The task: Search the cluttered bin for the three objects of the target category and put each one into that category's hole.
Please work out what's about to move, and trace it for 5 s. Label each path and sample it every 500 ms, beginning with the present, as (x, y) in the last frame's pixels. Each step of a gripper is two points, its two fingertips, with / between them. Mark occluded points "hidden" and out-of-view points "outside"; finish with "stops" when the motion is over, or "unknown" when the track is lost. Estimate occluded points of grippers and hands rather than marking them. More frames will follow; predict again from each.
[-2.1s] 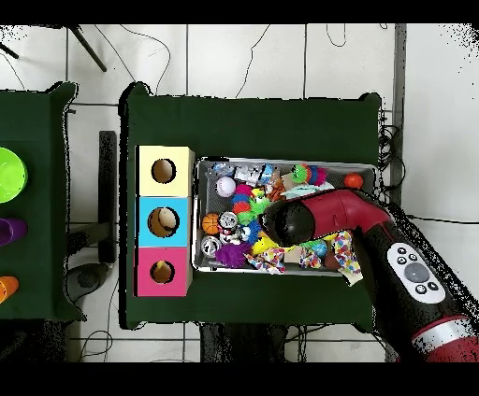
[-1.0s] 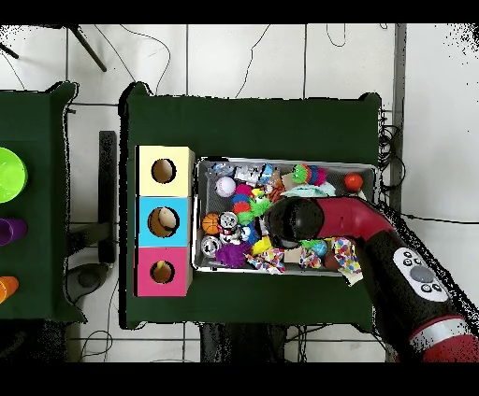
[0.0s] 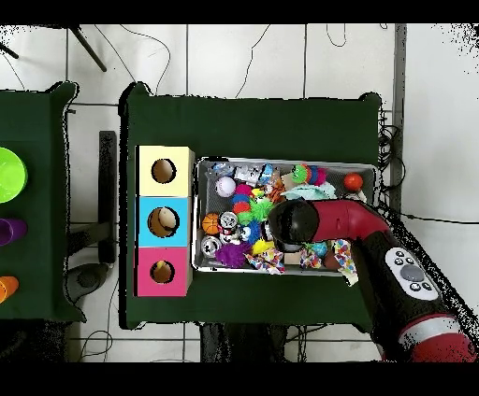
gripper: (271, 232)/(284, 229) (270, 232)/(283, 230) (271, 230)/(285, 229) (270, 229)/(283, 228) (266, 231)/(279, 230) (264, 229)/(277, 229) (258, 229)/(271, 229) (259, 229)/(269, 228) (265, 228)/(265, 228) (264, 229)/(264, 229) (263, 235)/(263, 235)

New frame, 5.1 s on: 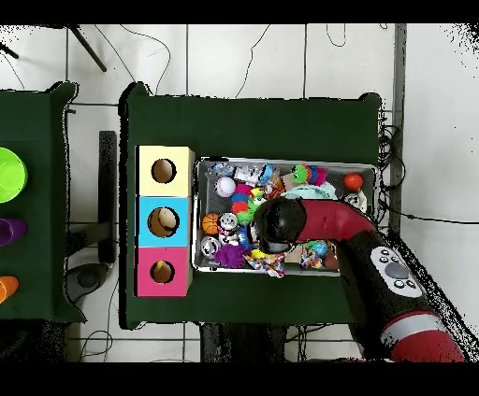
blue spiky ball: (251, 237) (253, 236) (256, 236) (260, 237) (262, 234) (264, 232) (265, 229) (266, 223) (266, 222) (266, 221) (263, 220)
gripper: (262, 236)/(263, 236) (263, 234)/(263, 234) (269, 231)/(270, 231) (274, 232)/(274, 232) (276, 227)/(276, 227) (277, 224)/(277, 224) (278, 219)/(278, 219) (279, 213)/(279, 213) (278, 213)/(278, 213) (278, 214)/(279, 213) (271, 215)/(287, 212)

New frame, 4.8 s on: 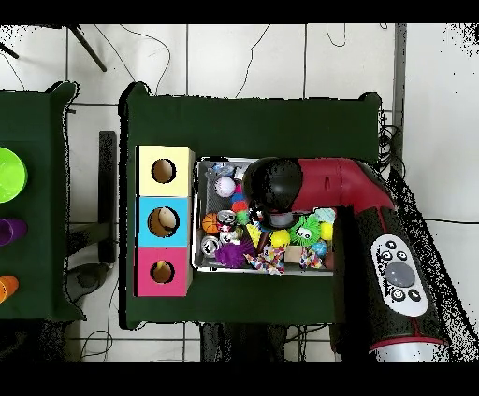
blue spiky ball: (266, 220) (255, 220) (254, 224) stops
silver drink can: (226, 220) (221, 207) stops
gripper: (272, 215)/(285, 212) (271, 216)/(287, 212) (272, 216)/(289, 213) (278, 202)/(294, 200) (278, 187)/(294, 184) (276, 185)/(291, 183) (281, 186)/(296, 183) (283, 187)/(298, 184) (277, 195)/(291, 192) (269, 204)/(282, 201) (266, 207)/(280, 203)

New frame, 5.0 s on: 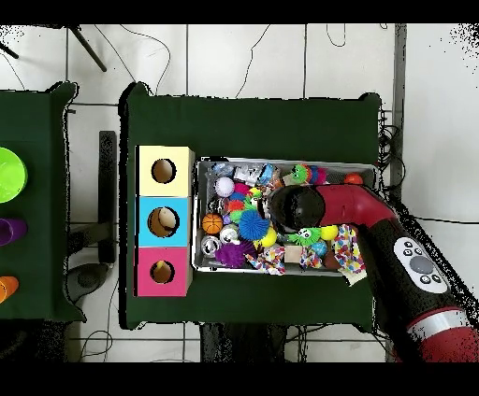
gripper: (266, 207)/(280, 203) (270, 208)/(283, 204) (272, 208)/(286, 204) (273, 204)/(287, 199) (269, 194)/(283, 189) (262, 190)/(276, 184) (262, 191)/(276, 186) (261, 193)/(274, 187) stops

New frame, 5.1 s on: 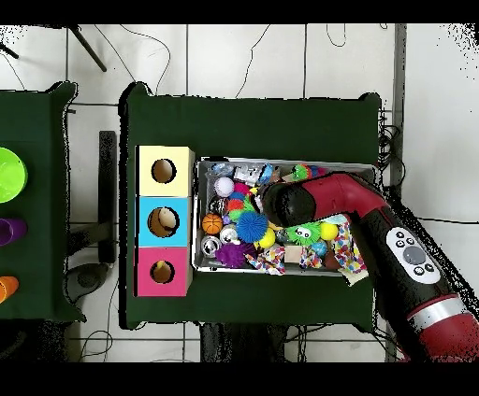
gripper: (259, 196)/(272, 189) (259, 196)/(271, 188) (260, 194)/(272, 187) (262, 192)/(274, 185) (263, 192)/(275, 185) (264, 192)/(276, 185) (265, 192)/(277, 185) (266, 192)/(278, 185) (268, 192)/(280, 185) stops

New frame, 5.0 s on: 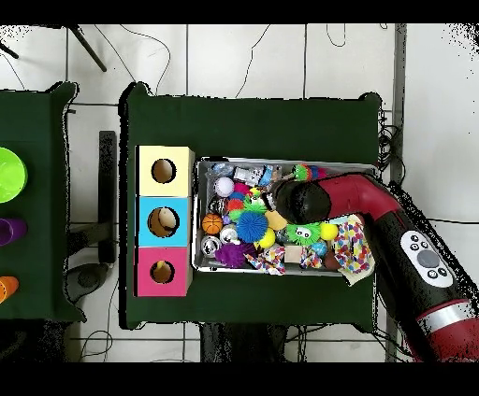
small plush animal: (278, 193) (278, 193) (278, 193) (278, 193) (278, 193) (278, 197) (280, 210) (283, 222) (284, 229) (283, 236) (279, 244)
gripper: (269, 194)/(281, 187) (271, 197)/(283, 190) (271, 198)/(283, 191) (275, 198)/(282, 194) (278, 197)/(280, 196) (279, 198)/(280, 197) (280, 217)/(282, 216) (286, 226)/(288, 225) (289, 224)/(291, 223) (286, 230)/(288, 229) (278, 243)/(280, 242)

